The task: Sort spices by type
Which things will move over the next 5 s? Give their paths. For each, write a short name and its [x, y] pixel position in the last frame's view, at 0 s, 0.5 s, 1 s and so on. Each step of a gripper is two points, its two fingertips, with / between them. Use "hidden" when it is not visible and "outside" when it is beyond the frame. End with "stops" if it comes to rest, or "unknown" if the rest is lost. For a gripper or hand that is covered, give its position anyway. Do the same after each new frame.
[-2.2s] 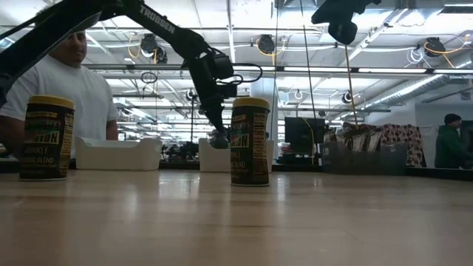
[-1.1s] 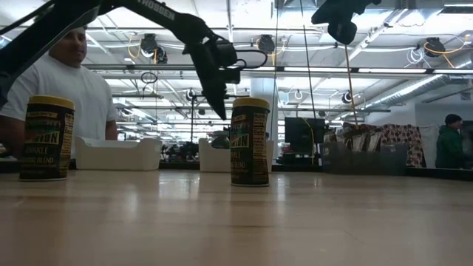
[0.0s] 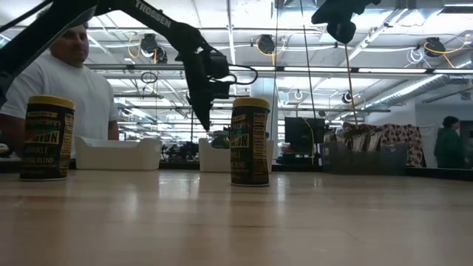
robot's left gripper: [208, 130]/[208, 130] [207, 132]/[207, 132] [217, 117]/[218, 117] [216, 125]/[227, 121] [215, 126]/[230, 124] [215, 128]/[231, 126] [216, 135]/[232, 133] [215, 135]/[231, 134] [217, 134]/[228, 134] [218, 134]/[224, 135] [224, 133]/[223, 135]

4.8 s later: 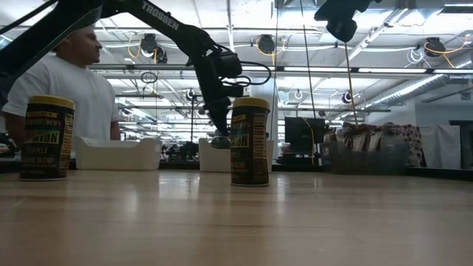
robot's left gripper: [222, 133]/[224, 135] [224, 133]/[221, 136] [223, 133]/[221, 137] [222, 121]/[225, 123] [208, 125]/[226, 122] [208, 124]/[229, 122] [206, 132]/[229, 130] [208, 132]/[231, 129] [208, 135]/[230, 133] stops

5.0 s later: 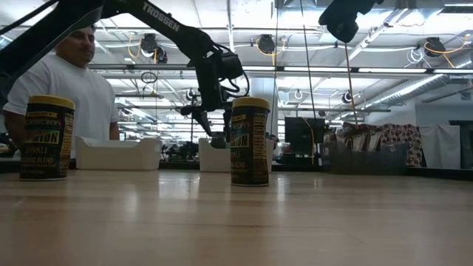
robot's left gripper: [210, 135]/[227, 133] [211, 134]/[225, 134] [217, 134]/[226, 135] [220, 133]/[225, 135] [225, 131]/[228, 133] [220, 132]/[221, 134] [221, 131]/[220, 134] [219, 131]/[219, 135] [214, 130]/[212, 134] [214, 132]/[213, 135] [216, 133]/[216, 133]

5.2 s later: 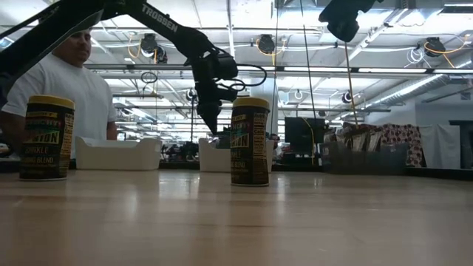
robot's left gripper: [215, 133]/[215, 133] [211, 137]/[211, 137] [219, 136]/[219, 136] [215, 148]/[216, 148] [223, 147]/[223, 147] [223, 141]/[223, 141] [209, 81]/[209, 81] outside outside outside outside
robot's right gripper: [320, 19]/[320, 19] [320, 19]/[320, 19] [320, 19]/[320, 19] [320, 19]/[320, 19] [320, 19]/[320, 19] [320, 19]/[320, 19] [314, 14]/[314, 14] outside outside outside outside

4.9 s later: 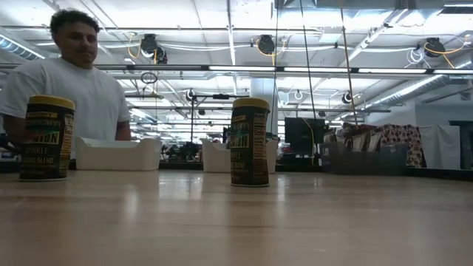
glass jar of green herbs: hidden hidden hidden hidden hidden hidden hidden [87, 21] [182, 44] [194, 72] [206, 100]
robot's left gripper: outside outside outside outside outside outside outside [108, 12]/outside [189, 33]/[185, 28] [210, 79]/[206, 81] [216, 101]/[210, 102]
robot's right gripper: outside outside outside outside outside outside outside outside outside [293, 22]/[293, 22] [298, 32]/[298, 32]

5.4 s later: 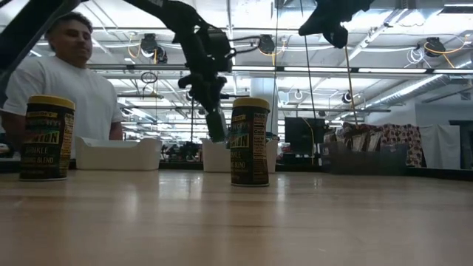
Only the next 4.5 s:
glass jar of green herbs: [216, 123] [218, 131] [219, 137] hidden hidden hidden hidden hidden hidden hidden
robot's left gripper: [219, 110]/[212, 111] [219, 128]/[210, 131] [225, 127]/[216, 131] [223, 125]/[218, 128] [234, 121]/[236, 121] [233, 145]/[236, 146] [236, 148]/[240, 150] [236, 155]/[240, 158] [236, 157]/[238, 158] [238, 153]/[238, 154]

